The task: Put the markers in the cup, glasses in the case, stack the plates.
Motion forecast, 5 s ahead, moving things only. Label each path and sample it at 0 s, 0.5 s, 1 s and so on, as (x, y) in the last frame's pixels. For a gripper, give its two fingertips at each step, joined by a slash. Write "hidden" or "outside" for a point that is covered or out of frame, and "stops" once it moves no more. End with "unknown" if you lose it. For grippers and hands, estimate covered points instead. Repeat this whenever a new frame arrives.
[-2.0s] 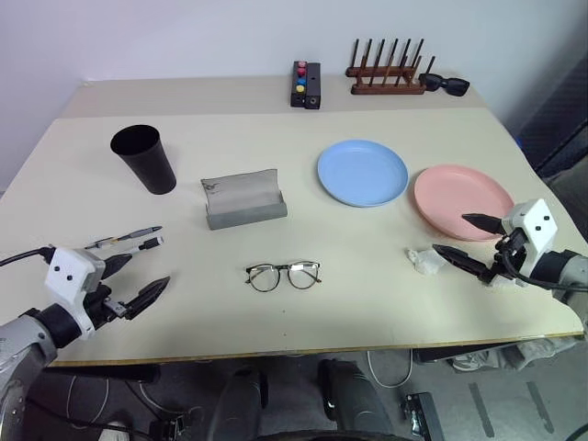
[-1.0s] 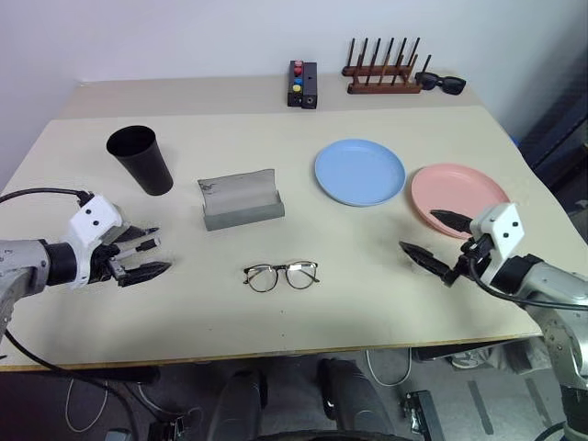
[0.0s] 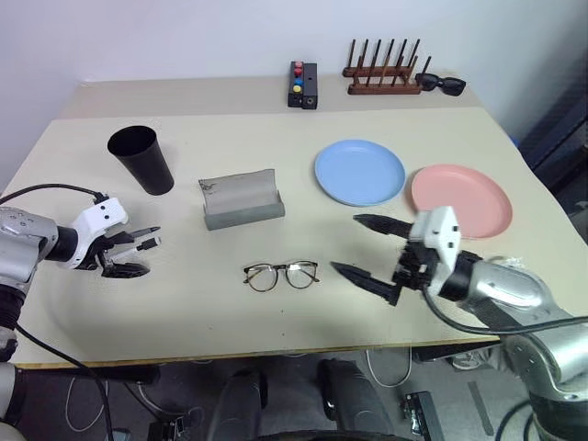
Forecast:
white marker with black cap: (134, 250) (140, 263) (156, 237) (127, 71) (113, 88) (121, 105) (122, 113) hidden (144, 161) (146, 160) (150, 159)
left gripper: (135, 239)/(151, 270) (150, 256)/(153, 260) (165, 226)/(166, 231) (127, 58)/(132, 62) (107, 75)/(114, 77) (114, 92)/(121, 94) (111, 100)/(125, 100) (100, 102)/(141, 103) (128, 143)/(162, 168) (130, 219)/(149, 248) (133, 229)/(142, 248)
right gripper: (353, 217)/(330, 263) (300, 216)/(283, 269) (298, 214)/(280, 265) (278, 192)/(258, 244) (268, 158)/(239, 207) (272, 133)/(234, 172) (272, 131)/(234, 169) (272, 132)/(234, 170) (275, 133)/(238, 173) (266, 145)/(233, 187) (256, 164)/(229, 211)

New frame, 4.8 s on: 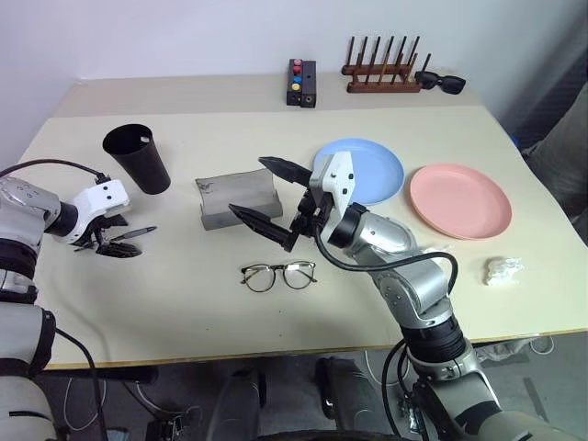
slim gray pen: (117, 239) (120, 247) (126, 133) (114, 88) (115, 103) (127, 129) hidden hidden hidden hidden hidden
gray glasses case: (239, 199) (242, 198) (242, 198) (242, 198) (242, 198) (242, 198) (242, 198) (242, 198) (242, 198) (238, 204) (243, 211)
left gripper: (129, 223)/(142, 253) (140, 238)/(142, 242) (128, 114)/(133, 120) (109, 68)/(115, 72) (107, 86)/(114, 87) (106, 100)/(129, 102) (101, 100)/(144, 101) (189, 165)/(213, 188) (229, 204)/(243, 236) (225, 218)/(237, 242) (225, 234)/(231, 246)
right gripper: (257, 159)/(228, 204) (254, 172)/(230, 220) (254, 181)/(234, 233) (254, 184)/(235, 236) (256, 183)/(235, 235) (257, 183)/(235, 234) (257, 183)/(235, 234) (280, 184)/(258, 232) (299, 199)/(278, 245) (312, 210)/(292, 255) (318, 210)/(298, 255)

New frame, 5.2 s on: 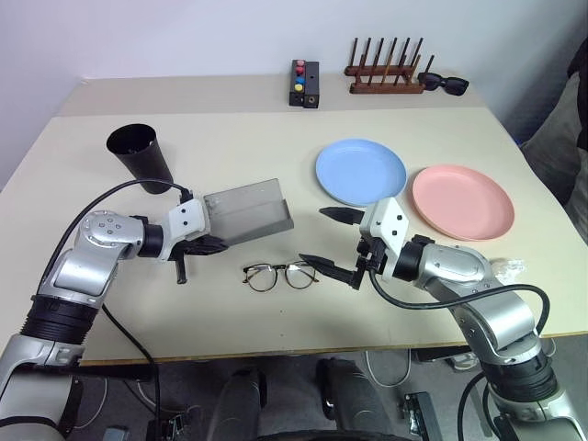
round clear-lens eyeglasses: (280, 276) (280, 276) (280, 276) (280, 276) (280, 276) (280, 276) (280, 274) (281, 267) (268, 218) (243, 225) (245, 233)
left gripper: (225, 241)/(229, 247) (221, 246)/(225, 253) (219, 239)/(223, 253) (230, 227)/(233, 252) (257, 236)/(257, 264) (286, 259)/(282, 286) (290, 259)/(286, 282) (287, 262)/(285, 274) (274, 215)/(272, 220) (249, 223)/(247, 229) (253, 235)/(251, 240)
right gripper: (318, 210)/(298, 255) (317, 211)/(298, 255) (317, 211)/(298, 256) (317, 212)/(298, 256) (318, 214)/(298, 258) (322, 222)/(302, 266) (324, 225)/(305, 269) (325, 226)/(306, 270) (332, 221)/(311, 265) stops

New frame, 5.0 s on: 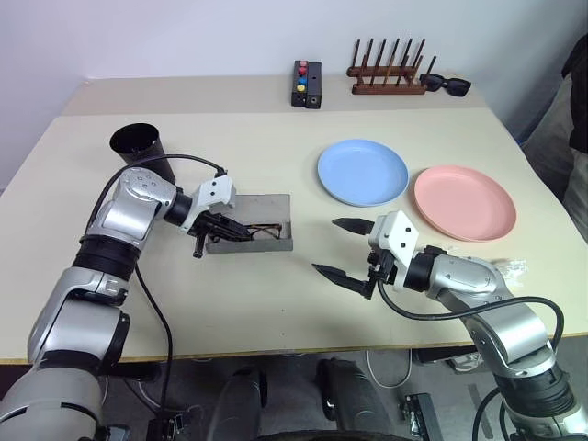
gray glasses case: (250, 224) (245, 234) (245, 234) (249, 244) (254, 255) stops
pink plate: (463, 202) (463, 202) (463, 202) (463, 202) (463, 202) (463, 202) (463, 202) (463, 202) (473, 190) (434, 163) (372, 157)
left gripper: (253, 235)/(251, 240) (251, 214)/(253, 239) (241, 170)/(241, 175) (243, 206)/(243, 212) (250, 233)/(250, 239) (258, 216)/(259, 221) (286, 230)/(286, 235) (291, 231)/(293, 236) (294, 231)/(296, 236) (289, 212)/(292, 218) (287, 206)/(289, 211)
right gripper: (331, 221)/(311, 264) (330, 222)/(311, 266) (323, 212)/(303, 256) (322, 210)/(302, 254) (321, 209)/(300, 254) (368, 183)/(345, 218) (387, 183)/(366, 217) (434, 188)/(410, 218) (435, 201)/(425, 210) (400, 185)/(393, 194) (358, 170)/(349, 183)

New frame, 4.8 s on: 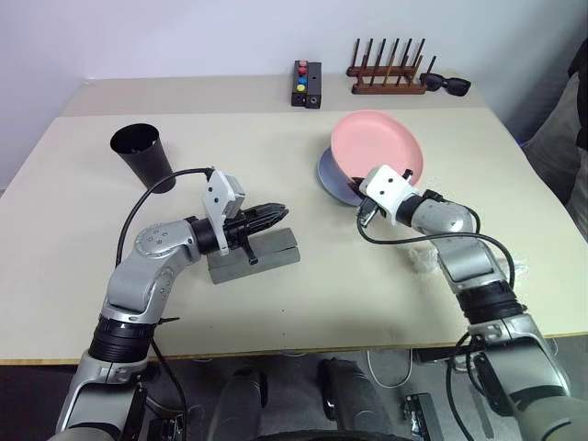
pink plate: (377, 151) (365, 167) (365, 171) stops
crumpled white tissue: (429, 259) (429, 259) (432, 260) (436, 259) (400, 183) stops
crumpled white tissue: (505, 272) (505, 272) (509, 273) (513, 275) hidden (517, 277) (511, 274) (512, 270) (423, 183) (390, 172) (377, 184)
left gripper: (286, 206)/(288, 211) (288, 205)/(291, 210) (324, 225)/(327, 231) (329, 232)/(332, 238) (315, 216)/(318, 220) (309, 217)/(311, 221) (332, 221)/(334, 226) (333, 220)/(335, 225) (318, 205)/(322, 210) (259, 206)/(263, 210) (188, 211)/(192, 214)
right gripper: (353, 177)/(348, 184) (365, 160)/(350, 182) (425, 216)/(395, 240) (440, 248)/(422, 257) (404, 177)/(390, 182) (401, 164)/(375, 180) (500, 246)/(469, 258) (519, 266)/(505, 275) (428, 187)/(418, 191) (427, 179)/(409, 189) (455, 193)/(426, 214)

